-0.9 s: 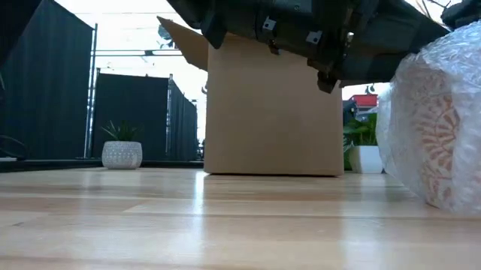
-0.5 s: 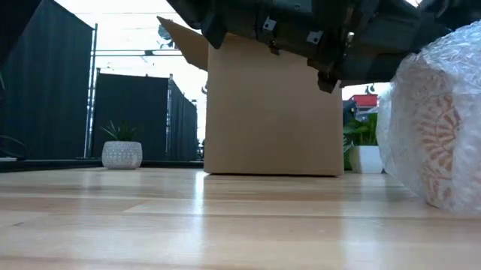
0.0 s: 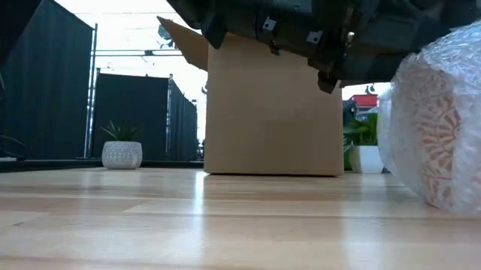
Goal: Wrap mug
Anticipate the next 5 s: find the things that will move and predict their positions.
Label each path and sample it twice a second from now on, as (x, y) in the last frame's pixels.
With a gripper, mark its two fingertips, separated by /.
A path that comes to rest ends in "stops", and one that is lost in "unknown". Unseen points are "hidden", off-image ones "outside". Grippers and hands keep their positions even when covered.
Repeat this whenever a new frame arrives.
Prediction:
bubble-wrapped patterned mug: (446, 119) (447, 119) (448, 119) (449, 120) (453, 110) (472, 61) hidden hidden hidden hidden hidden
right gripper: (428, 67)/(410, 86) (447, 71)/(421, 90) outside outside outside outside outside outside outside (294, 49)/(302, 60) (289, 49)/(301, 62)

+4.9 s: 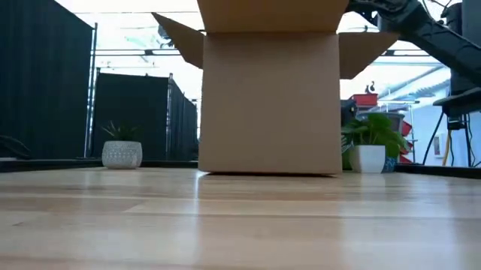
left gripper: outside outside outside outside (93, 31)/(77, 51) (91, 37)/(77, 63) (87, 46)/(77, 84) (110, 58)/(92, 92) (111, 50)/(100, 88) (119, 59)/(99, 91) (119, 59)/(99, 91)
right gripper: (289, 49)/(301, 62) outside outside outside (374, 71)/(391, 102) (371, 78)/(395, 108) (367, 89)/(402, 117) (371, 81)/(402, 110) (368, 83)/(401, 109) stops

